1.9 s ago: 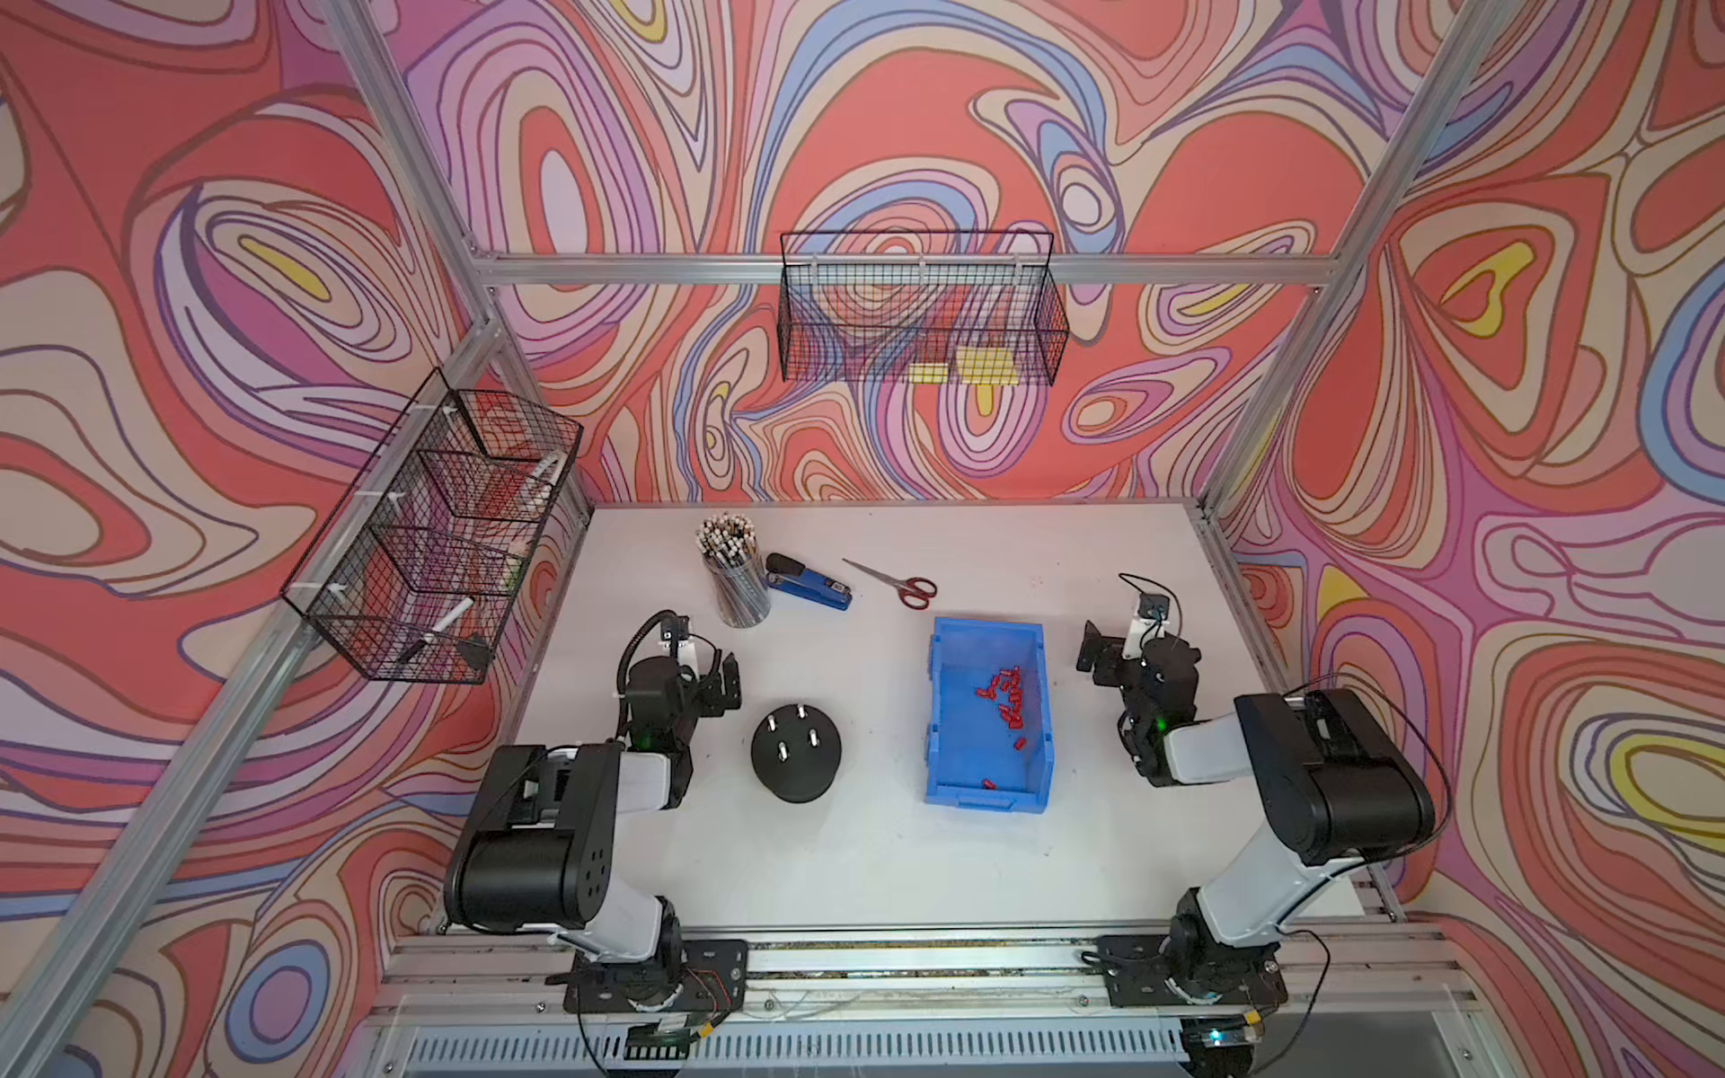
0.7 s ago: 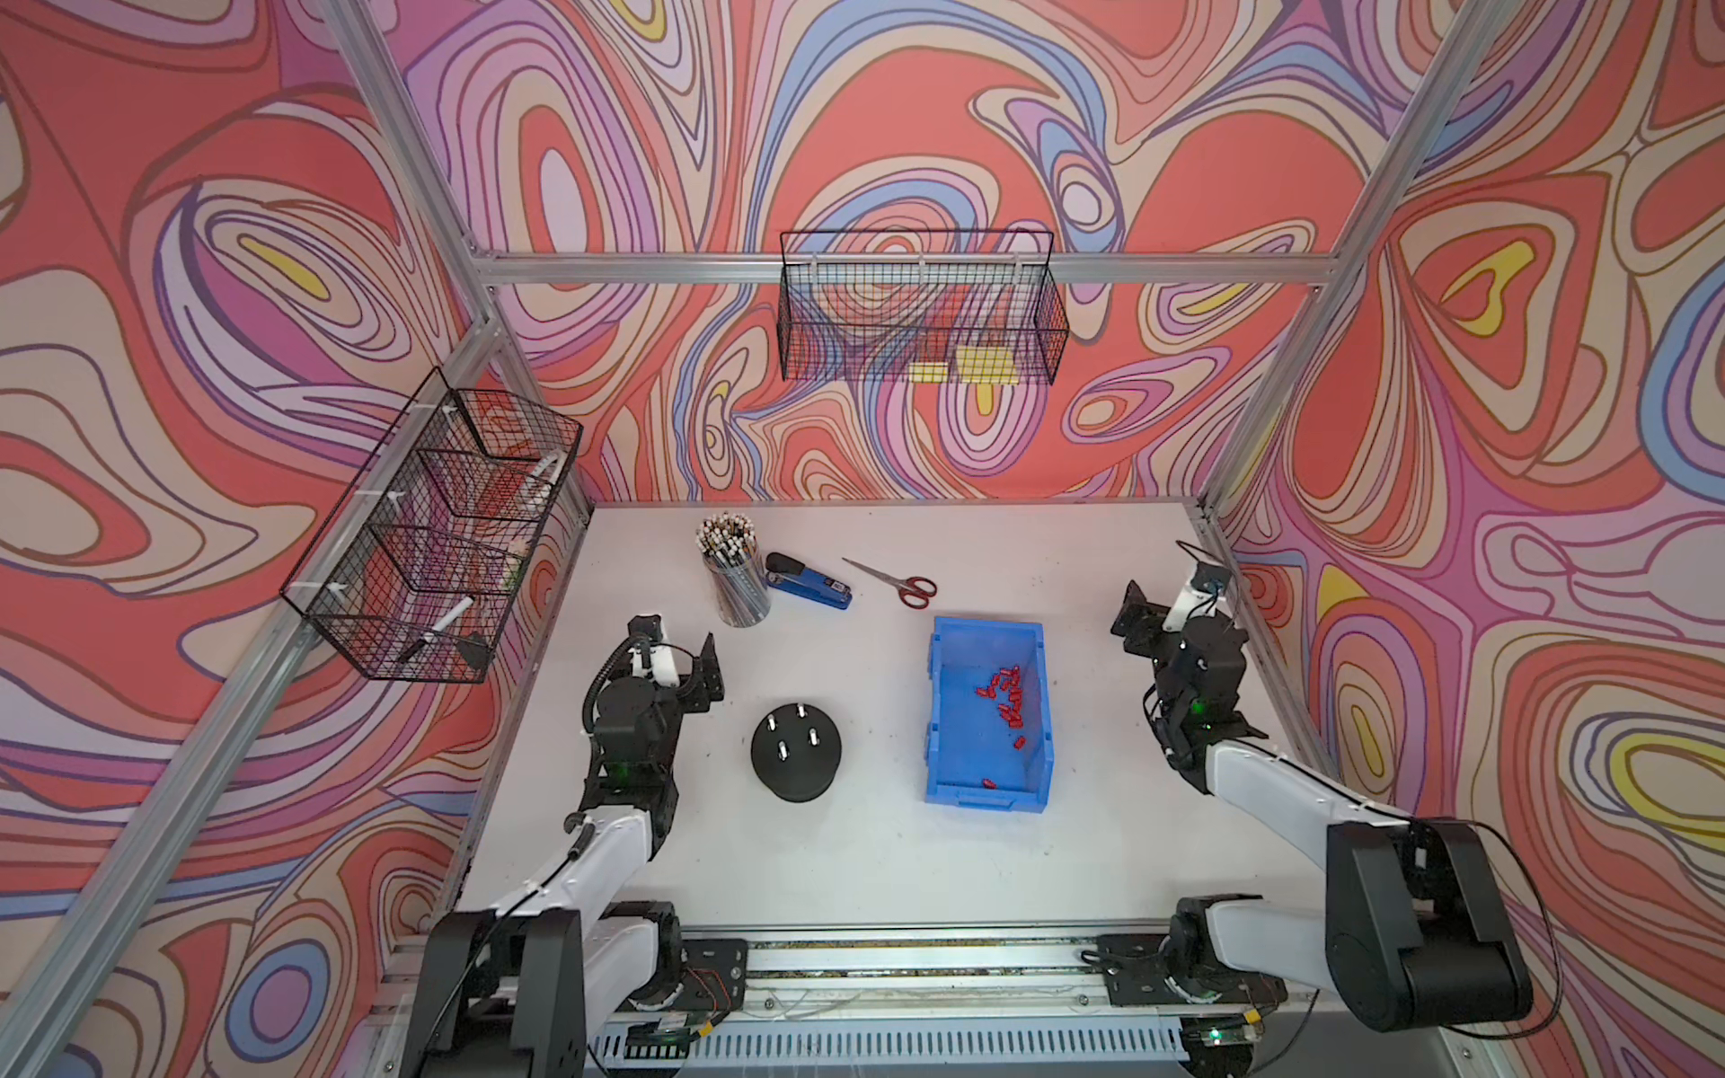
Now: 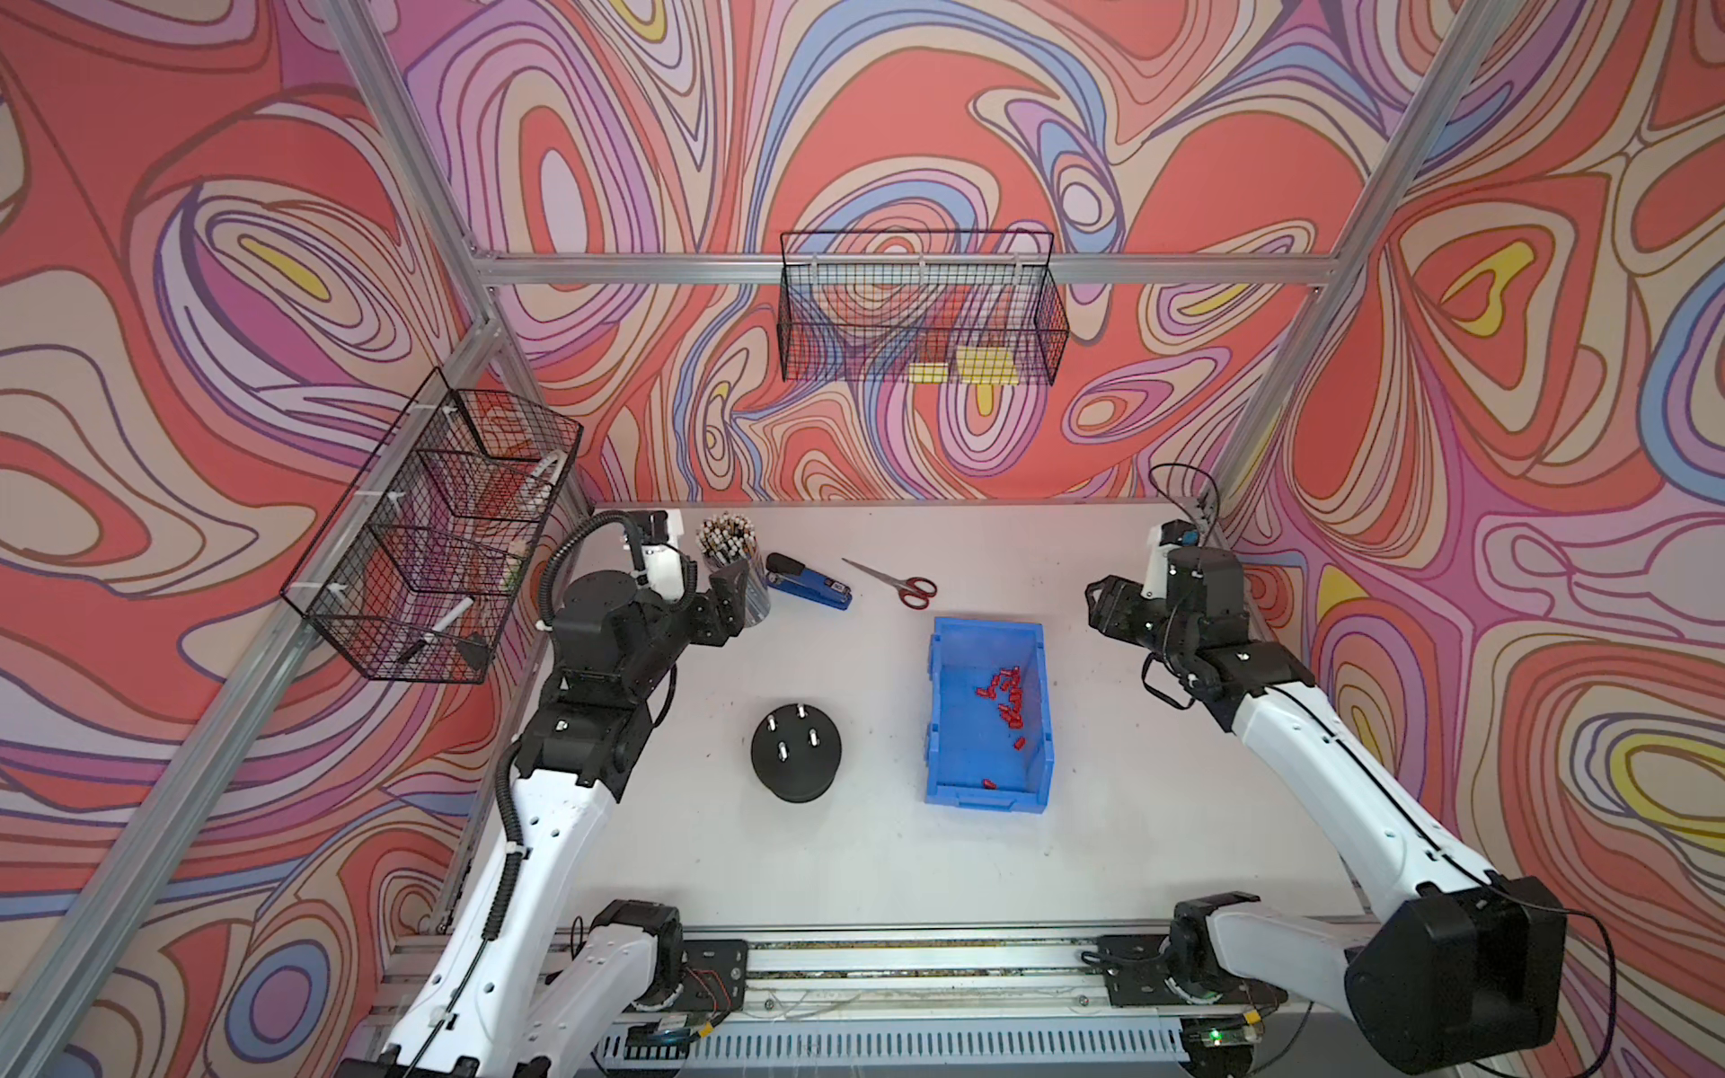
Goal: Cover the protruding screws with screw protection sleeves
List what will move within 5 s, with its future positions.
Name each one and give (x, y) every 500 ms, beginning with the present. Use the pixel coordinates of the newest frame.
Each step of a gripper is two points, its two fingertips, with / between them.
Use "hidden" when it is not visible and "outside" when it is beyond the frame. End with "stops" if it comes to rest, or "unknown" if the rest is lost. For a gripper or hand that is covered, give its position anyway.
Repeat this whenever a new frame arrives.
robot's left gripper: (691, 560)/(746, 564) (805, 590)/(841, 624) (809, 623)/(840, 666) stops
robot's right gripper: (1088, 590)/(1124, 601) (1022, 623)/(1044, 625) (1000, 697)/(1007, 696) (1001, 715)/(1007, 714) (994, 720)/(1003, 717) (994, 721)/(1004, 718) (996, 718)/(1007, 715) (999, 717)/(1010, 714) (1004, 715)/(1004, 714) (996, 708)/(996, 708) (985, 730)/(988, 730)

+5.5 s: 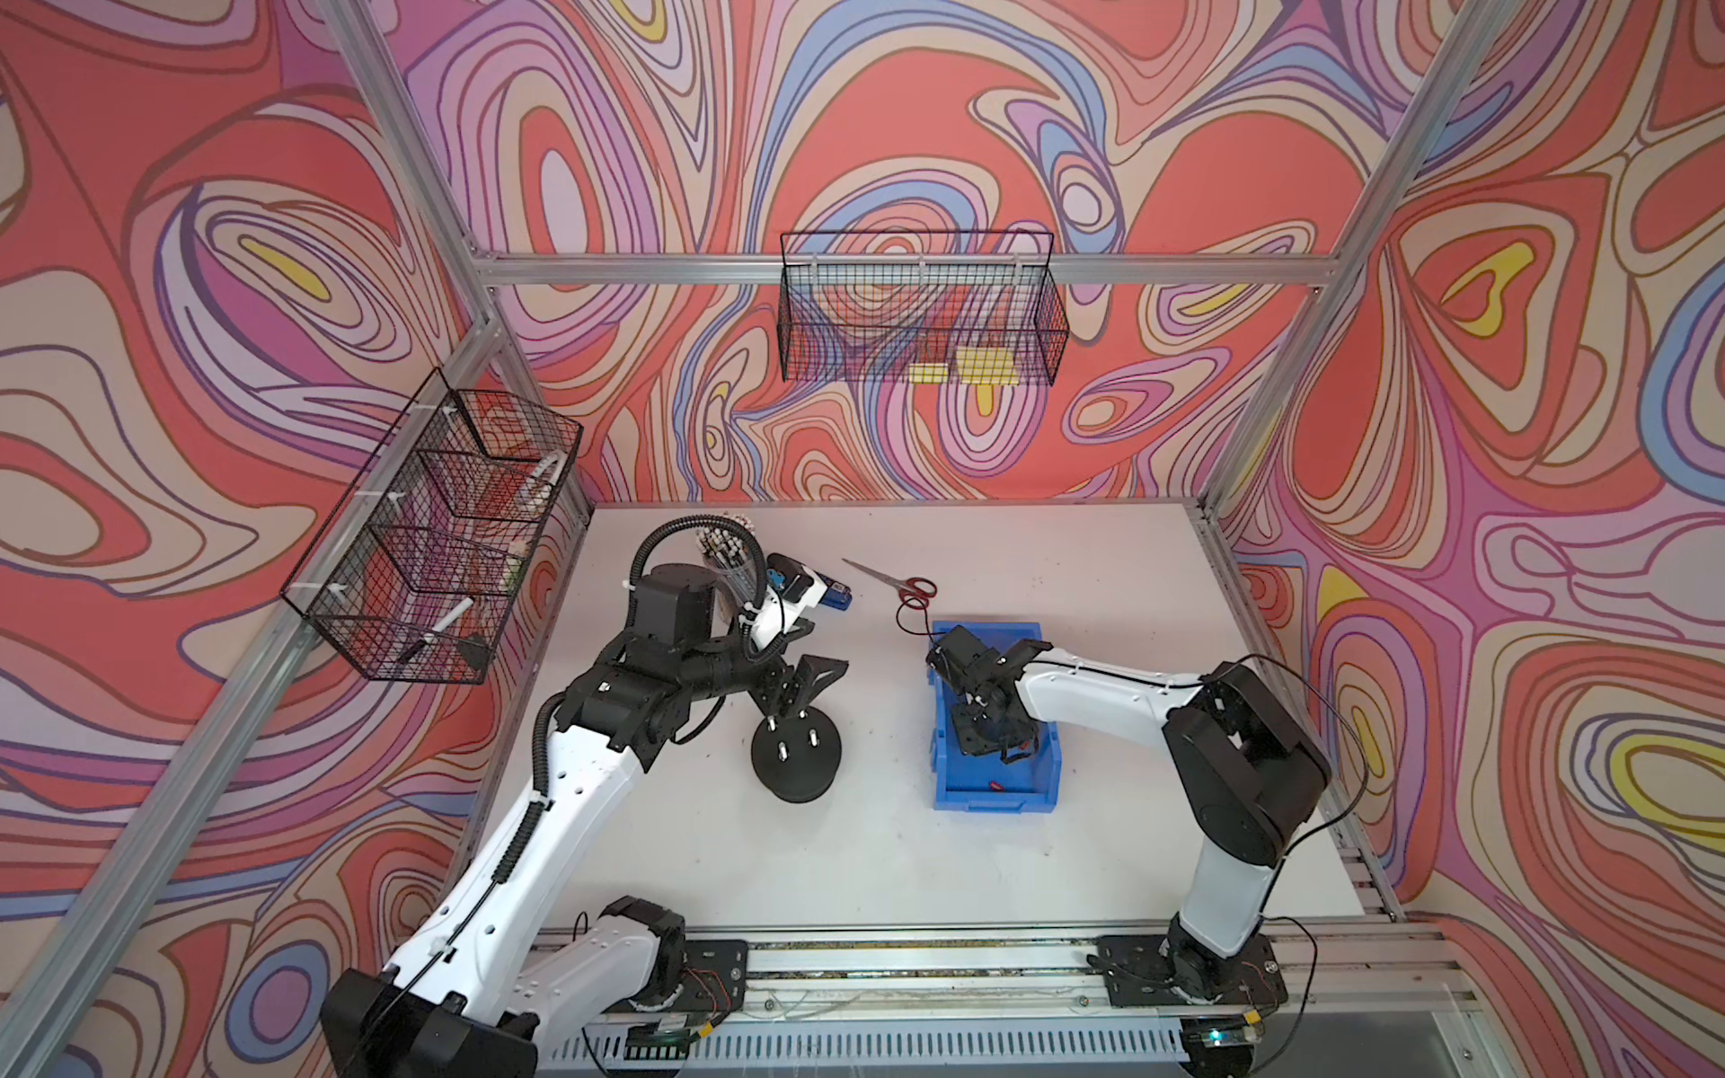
robot's left gripper: (814, 628)/(846, 668) (814, 629)/(846, 668) (817, 623)/(850, 658) (867, 637)/(883, 667) (900, 702)/(903, 719) stops
robot's right gripper: (981, 740)/(994, 736) (982, 744)/(989, 742) (985, 735)/(985, 735) (938, 721)/(938, 721) (912, 721)/(912, 721) (908, 722)/(908, 722) stops

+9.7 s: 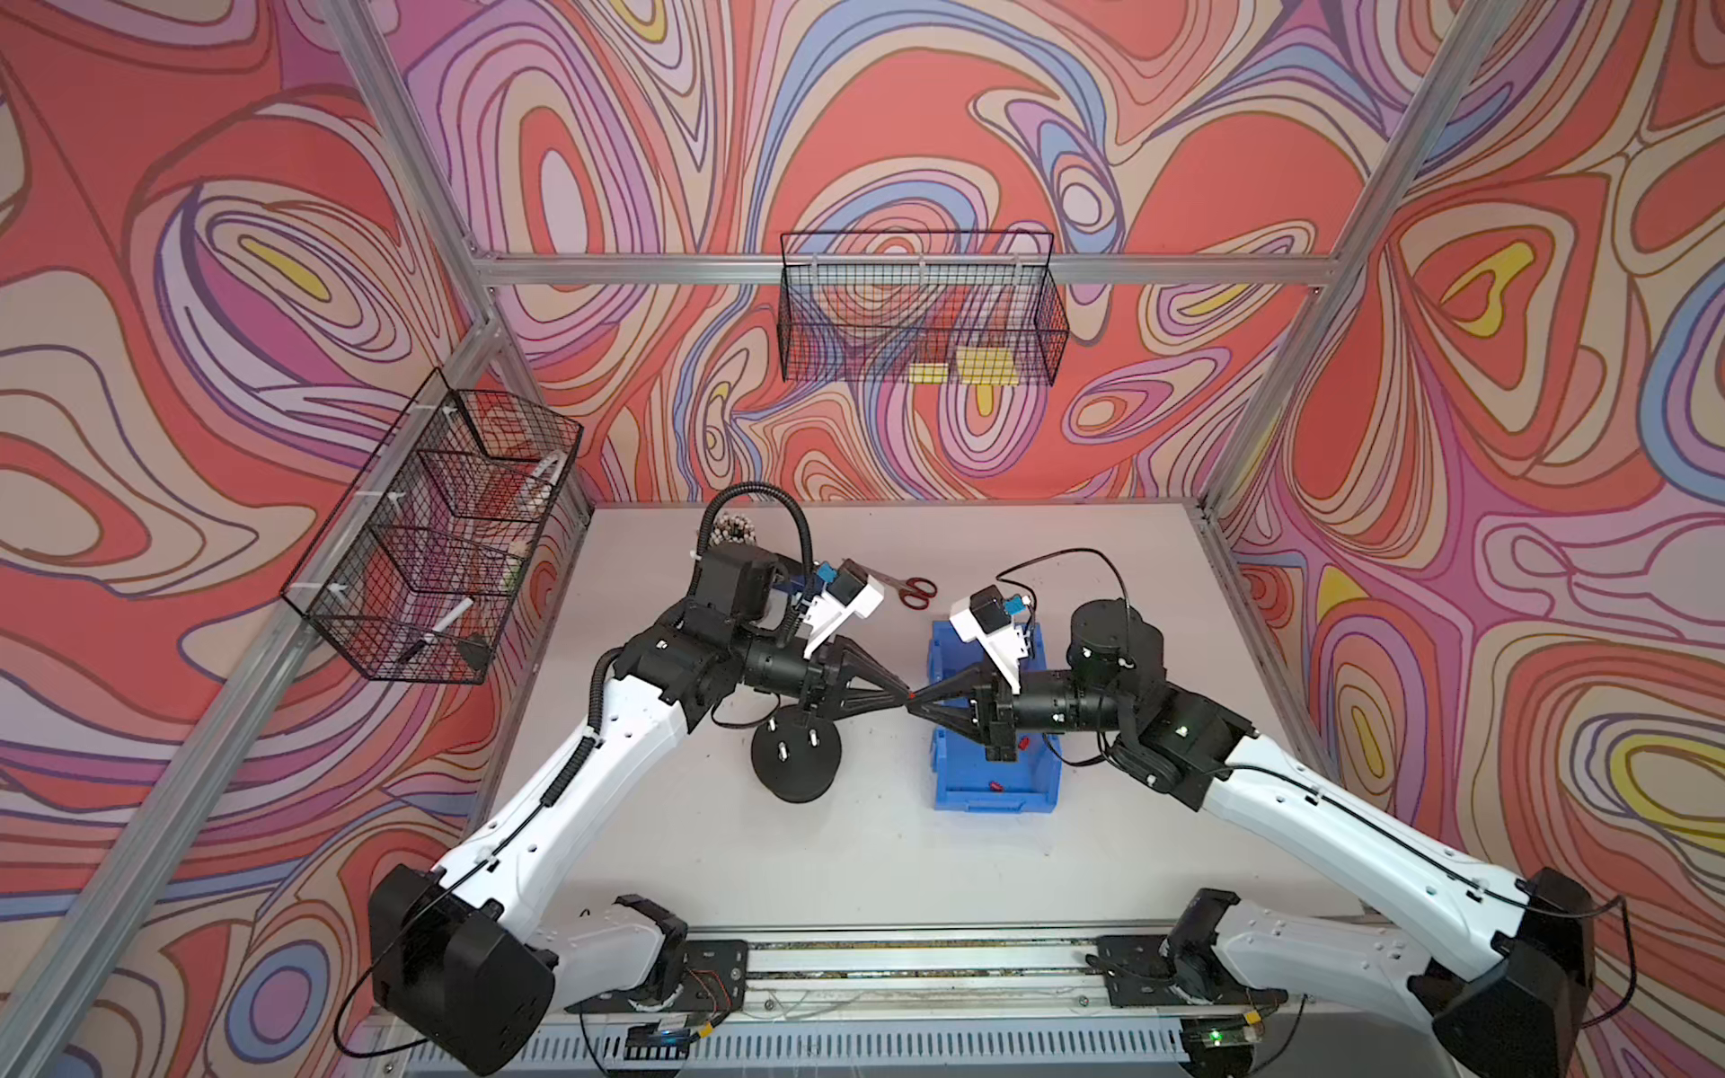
red screw protection sleeve: (908, 698) (908, 697) (909, 692) (905, 651) (873, 508) (860, 484) (860, 477) (869, 477) stops
robot's left gripper: (906, 695)/(906, 700) (906, 694)/(906, 700) (906, 693)/(906, 694) (896, 654)/(896, 655) (863, 505)/(863, 506) (849, 483)/(849, 484) (856, 479)/(856, 481) (868, 481)/(868, 482) stops
robot's right gripper: (908, 703)/(908, 703) (908, 703)/(908, 703) (908, 701)/(908, 701) (905, 699)/(910, 679) (886, 566)/(889, 554) (886, 498)/(887, 489) stops

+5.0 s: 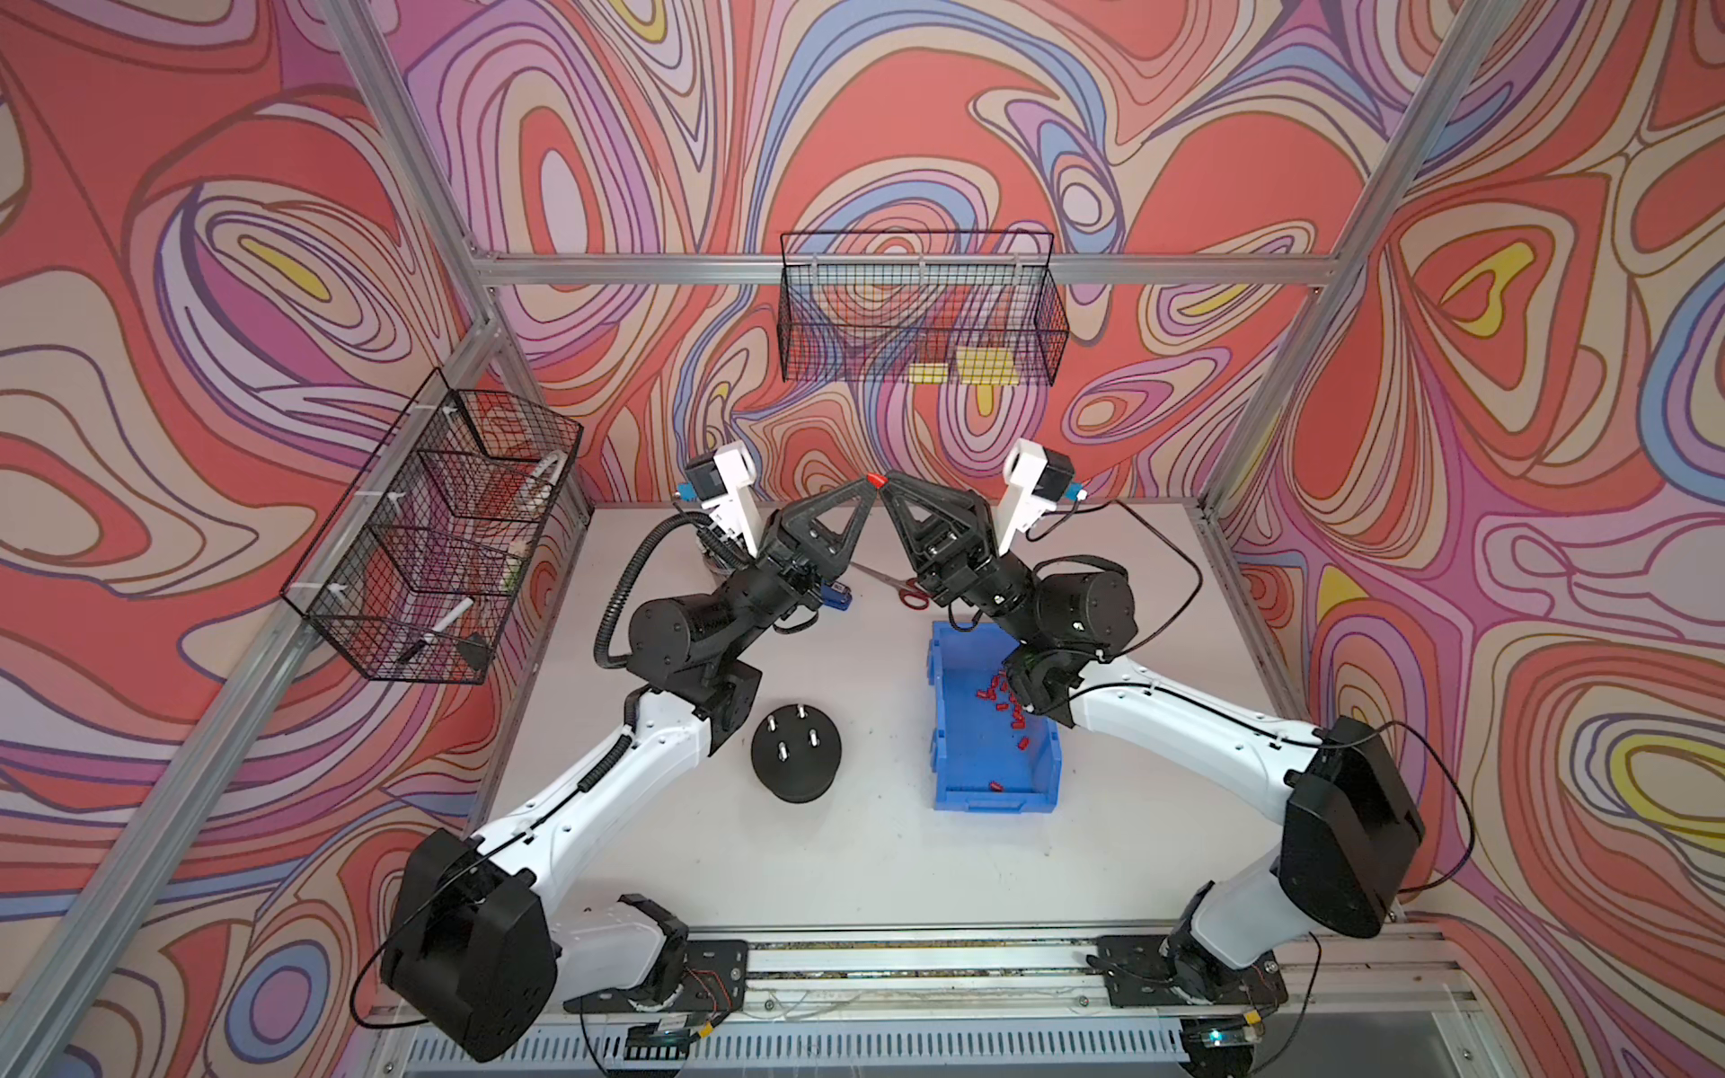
red screw protection sleeve: (876, 480) (876, 480) (865, 499) (811, 625) (803, 709) stops
robot's left gripper: (873, 485)/(873, 486) (873, 485)/(873, 486) (785, 491)/(800, 522) (629, 557)/(715, 552) (611, 616)/(696, 612) stops
robot's right gripper: (885, 486)/(885, 479) (884, 483)/(884, 483) (875, 500)/(875, 500) (819, 621)/(819, 621) (804, 705)/(804, 705) stops

